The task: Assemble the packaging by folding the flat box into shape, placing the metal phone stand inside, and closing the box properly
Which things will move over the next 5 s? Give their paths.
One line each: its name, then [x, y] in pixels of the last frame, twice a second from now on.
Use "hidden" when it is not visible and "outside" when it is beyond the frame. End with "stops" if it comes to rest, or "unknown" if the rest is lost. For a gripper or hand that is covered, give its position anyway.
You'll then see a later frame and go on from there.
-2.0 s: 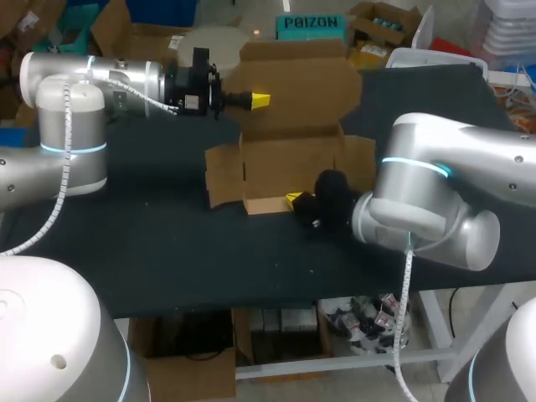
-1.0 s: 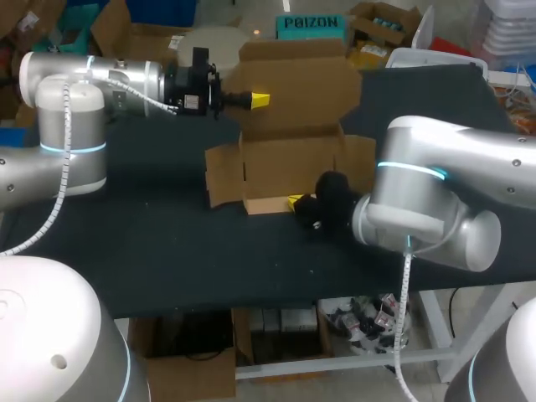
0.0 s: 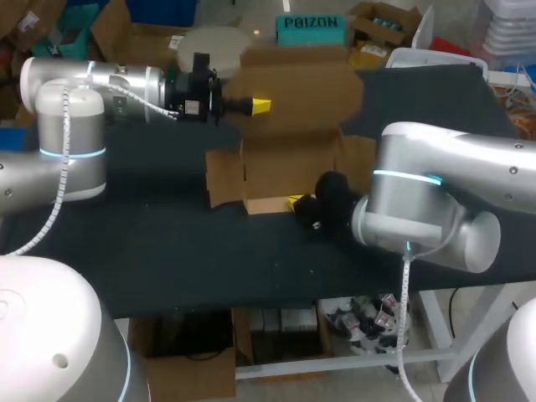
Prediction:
brown cardboard box: [291, 136] [293, 142] [293, 147] [293, 150] stops
robot's left gripper: [263, 103] [265, 120] [264, 131] [263, 135] [262, 136] stops
robot's right gripper: [295, 203] [296, 203] [296, 203] [296, 203] [296, 203] [296, 203] [296, 203] [295, 203] [296, 202] [302, 204] [316, 209]

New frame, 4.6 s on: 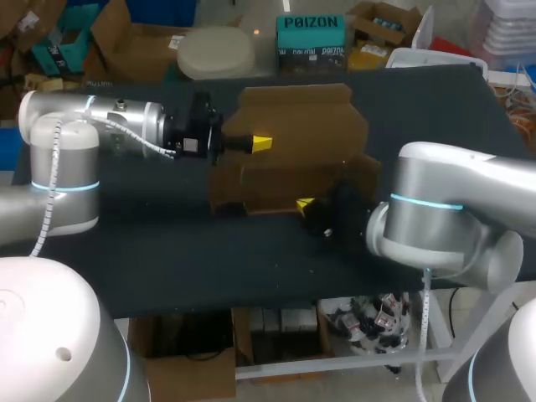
robot's right gripper: [305, 204] [321, 211] [347, 220] [383, 218] [413, 218] [415, 206] [394, 192] [381, 186] [375, 183] [371, 184] [366, 189]

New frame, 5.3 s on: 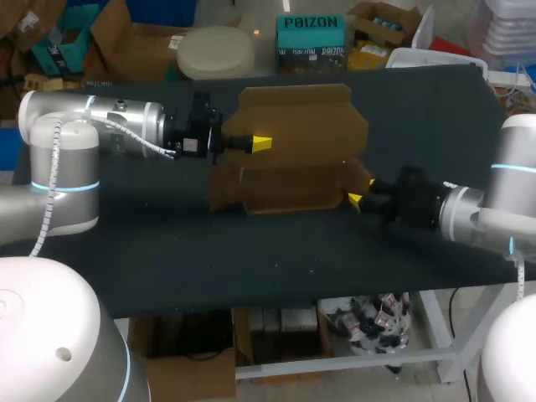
robot's right gripper: [361, 191] [350, 197] [341, 199] [348, 203] [359, 204] [366, 194] [369, 197] [362, 193] [353, 186] [346, 186] [343, 185]

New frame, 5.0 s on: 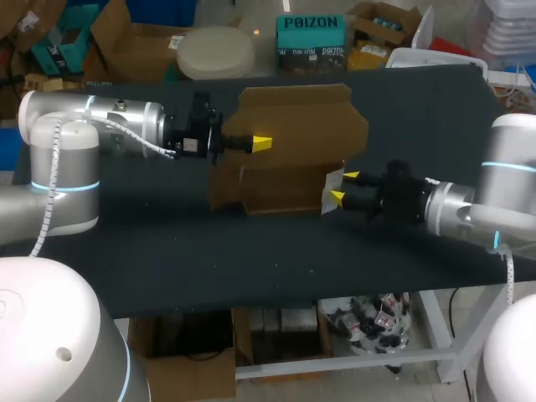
robot's right gripper: [343, 185] [343, 186] [341, 183] [340, 184] [340, 180] [340, 176] [339, 175] [337, 172] [338, 172] [339, 174] [344, 169]

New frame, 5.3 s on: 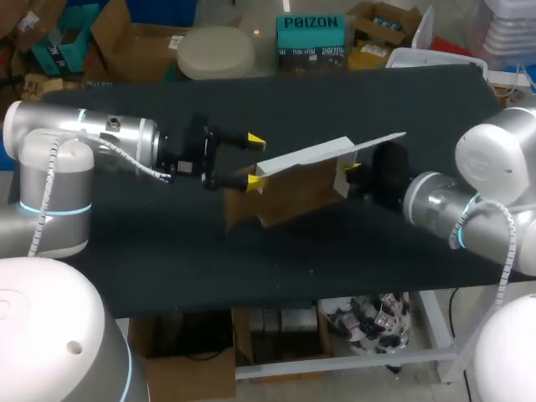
brown cardboard box: [300, 178] [315, 174] [330, 169] [344, 166] [352, 159] [355, 152] [352, 147] [340, 143] [329, 144] [321, 151] [315, 161]
robot's left gripper: [258, 161] [242, 176] [226, 187] [219, 187] [212, 188] [204, 187] [196, 186] [190, 186] [185, 185] [179, 182] [175, 183]
robot's right gripper: [350, 169] [362, 166] [367, 161] [369, 159] [376, 159] [382, 164] [385, 167] [385, 169] [383, 173] [385, 180] [381, 195]

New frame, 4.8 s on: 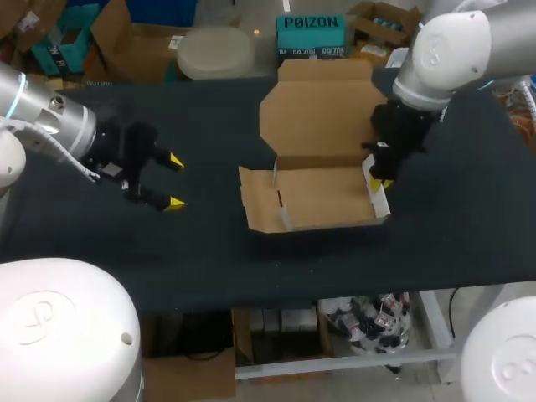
brown cardboard box: [317, 157] [312, 168] [308, 178] [304, 184] [300, 183] [297, 183] [297, 183] [298, 183] [299, 183] [296, 181] [294, 177]
robot's right gripper: [380, 186] [378, 195] [372, 208] [370, 210] [363, 207] [359, 208] [358, 210] [358, 214] [359, 215] [359, 213] [354, 209]

